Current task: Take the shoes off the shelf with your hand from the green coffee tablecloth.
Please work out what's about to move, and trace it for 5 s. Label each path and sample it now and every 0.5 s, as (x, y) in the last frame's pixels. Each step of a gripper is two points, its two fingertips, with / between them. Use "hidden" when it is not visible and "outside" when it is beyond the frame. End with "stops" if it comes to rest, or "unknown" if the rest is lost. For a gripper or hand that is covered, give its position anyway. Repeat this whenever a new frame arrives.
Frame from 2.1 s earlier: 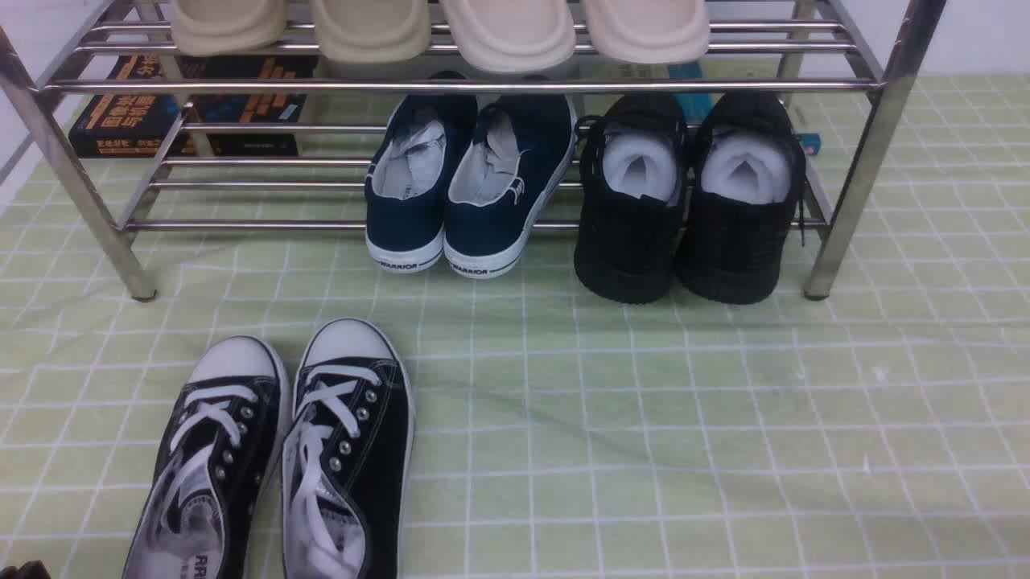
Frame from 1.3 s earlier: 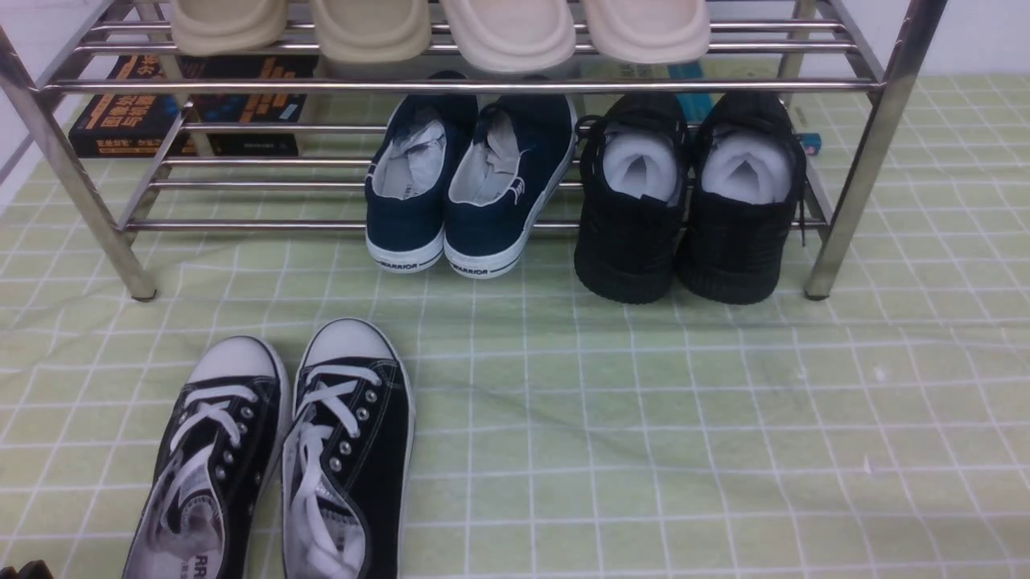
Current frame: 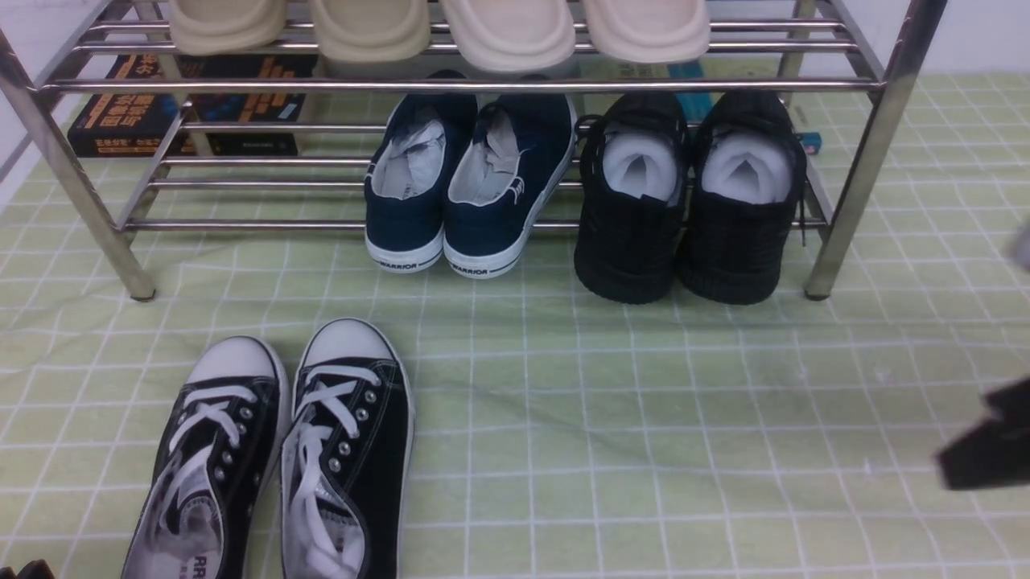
black knit sneaker: (633, 198) (633, 198) (633, 198) (633, 198) (641, 217) (682, 304) (723, 427) (682, 417) (666, 432) stops
robot's right gripper: (971, 478)/(973, 478) (684, 288)/(697, 286) (574, 173)/(628, 158) (591, 208)/(619, 198) (616, 197)/(618, 197) (603, 251)/(607, 249) (721, 393)/(724, 391) (652, 406)/(655, 404) (614, 456)/(668, 432) (794, 220)/(795, 220) (686, 182)/(743, 167)

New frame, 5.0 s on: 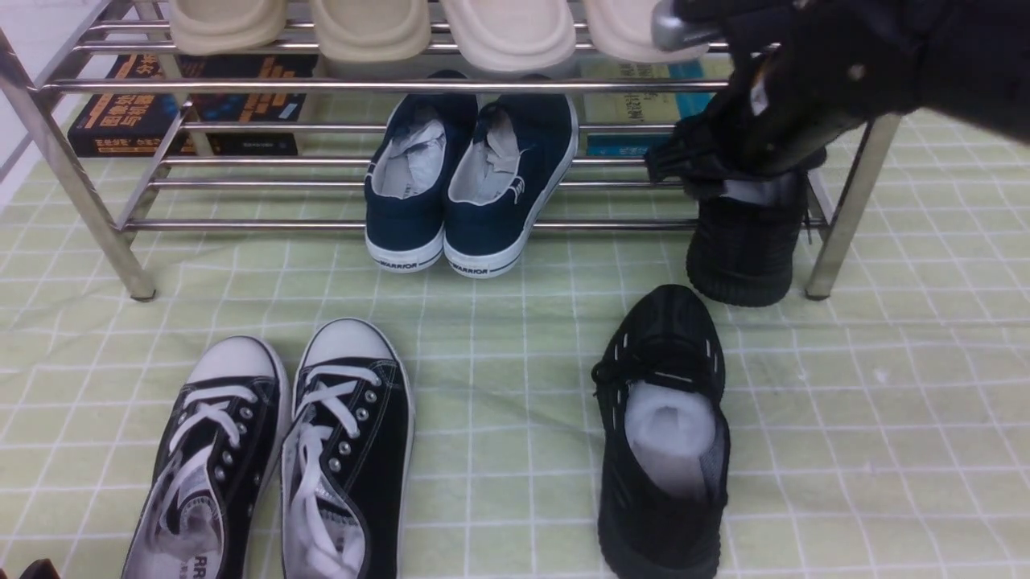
black knit sneaker: (747, 198) (747, 198) (805, 212) (911, 280) (910, 455) (850, 430) (819, 424) (811, 429) stops
robot's right gripper: (686, 182)/(743, 167) (692, 200)/(728, 190) (748, 184)/(750, 183) (879, 213)/(882, 212) (868, 422)/(870, 421) (817, 383)/(819, 382) (762, 445)/(804, 432) (945, 346)/(949, 344) (951, 418)/(951, 418) (928, 477)/(929, 476) (1023, 499)/(1025, 498)

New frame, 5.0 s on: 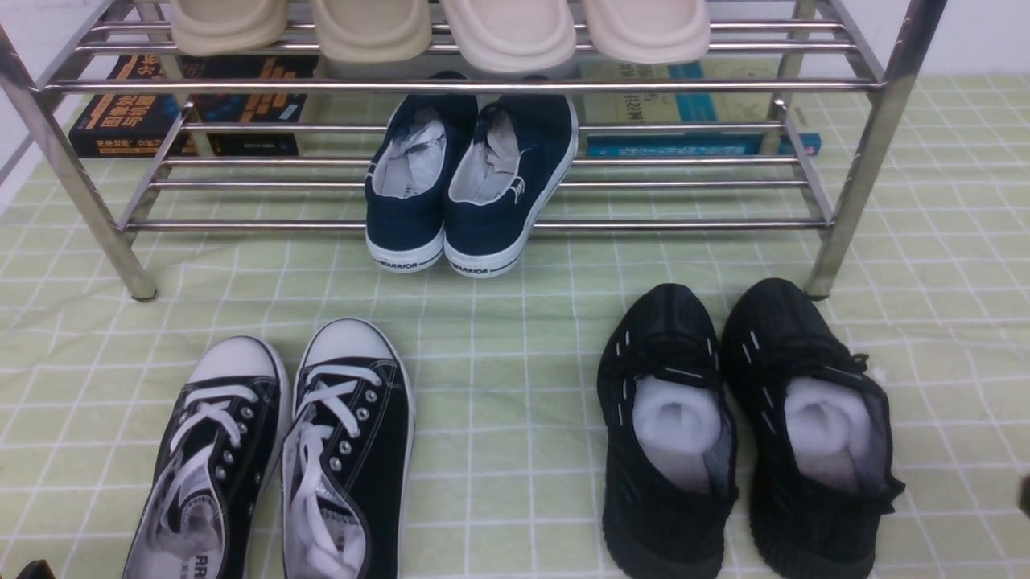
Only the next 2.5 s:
robot's right gripper: (1023, 499)/(1025, 498) outside stops

